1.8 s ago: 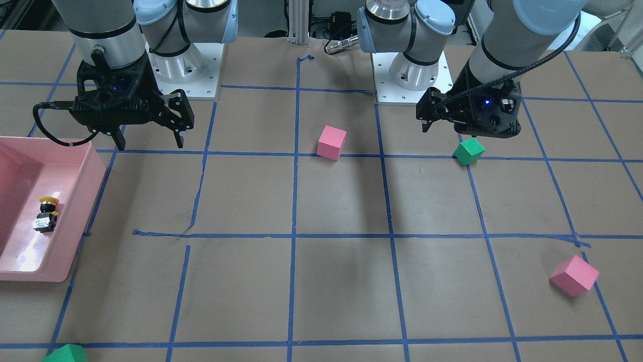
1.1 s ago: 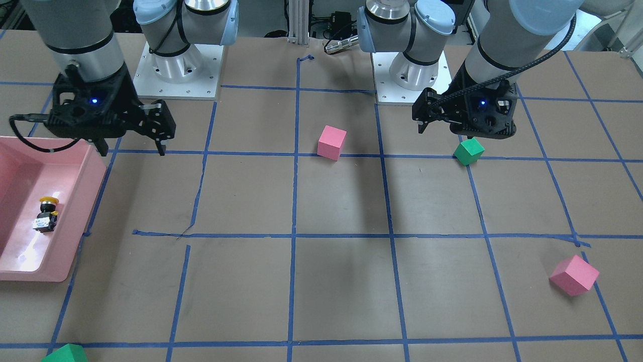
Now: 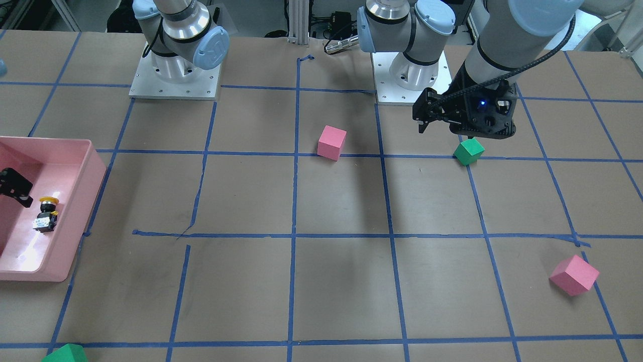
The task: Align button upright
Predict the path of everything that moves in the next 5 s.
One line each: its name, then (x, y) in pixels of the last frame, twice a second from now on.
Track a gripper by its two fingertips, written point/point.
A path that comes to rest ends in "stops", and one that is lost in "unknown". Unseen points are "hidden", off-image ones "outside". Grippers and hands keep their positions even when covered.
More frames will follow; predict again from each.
yellow-capped push button: (46, 214) (46, 214) (46, 214) (40, 213) (33, 212) (25, 211) hidden hidden hidden hidden hidden
robot's right gripper: (27, 204)/outside (44, 219)/(4, 219) (53, 222)/(15, 222) (56, 223)/(19, 223) (52, 224)/(27, 224) (31, 222)/(13, 222) (22, 212)/outside (138, 217)/(116, 221) (286, 212)/(268, 215) (313, 215)/(297, 218) (316, 218)/(301, 221)

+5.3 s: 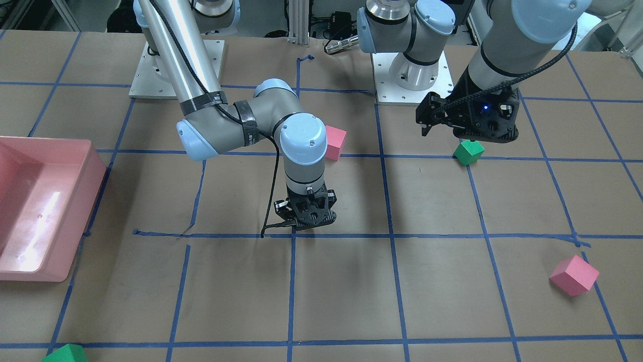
robot's left gripper: (469, 137)/(425, 133) (469, 136)/(425, 132) (467, 148)/(423, 144) (468, 170)/(425, 166) (432, 194)/(389, 189) (401, 208)/(360, 205) (373, 207)/(334, 207) (348, 196)/(311, 197) (331, 197)/(297, 202) (325, 198)/(292, 205) (322, 199)/(292, 206)
robot's right gripper: (314, 218)/(299, 221) (312, 218)/(298, 222) (315, 217)/(282, 223) (256, 200)/(212, 207) (198, 138)/(144, 146) (172, 120)/(114, 126) (164, 122)/(107, 127) stops

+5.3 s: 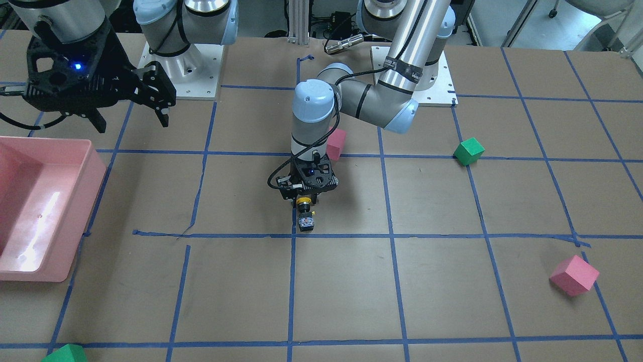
yellow-capped push button: (304, 215) (301, 217) (298, 219) (297, 221) (294, 220) (291, 214) (290, 210) (288, 210) (288, 210) (289, 214) (290, 217)
robot's left gripper: (315, 201)/(293, 206) (306, 205)/(292, 208) (297, 203)/(284, 210) (294, 204)/(285, 214) (286, 203)/(281, 216) (283, 195)/(279, 208) (281, 192)/(277, 206) (279, 192)/(276, 206) (282, 194)/(279, 208) (284, 196)/(281, 210) (290, 192)/(284, 224)

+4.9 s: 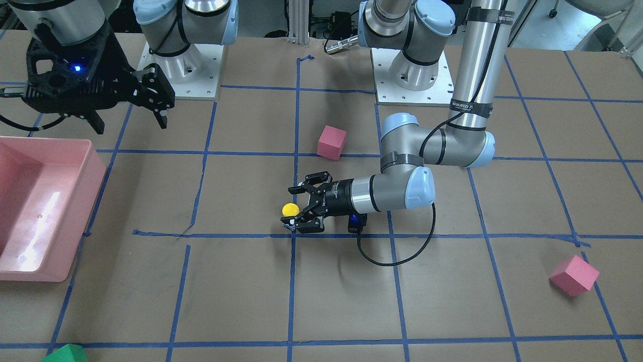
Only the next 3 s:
robot's left gripper: (288, 193)/(282, 218) (298, 205)/(292, 239) (341, 224)/(328, 255) (421, 215)/(396, 235) (489, 192)/(449, 202) (513, 169)/(469, 180) (499, 157)/(455, 165)
robot's right gripper: (163, 125)/(105, 130) (162, 124)/(105, 129) (163, 124)/(105, 129) (163, 125)/(105, 130) (170, 127)/(114, 132) (180, 134)/(125, 136) (229, 154)/(179, 151)

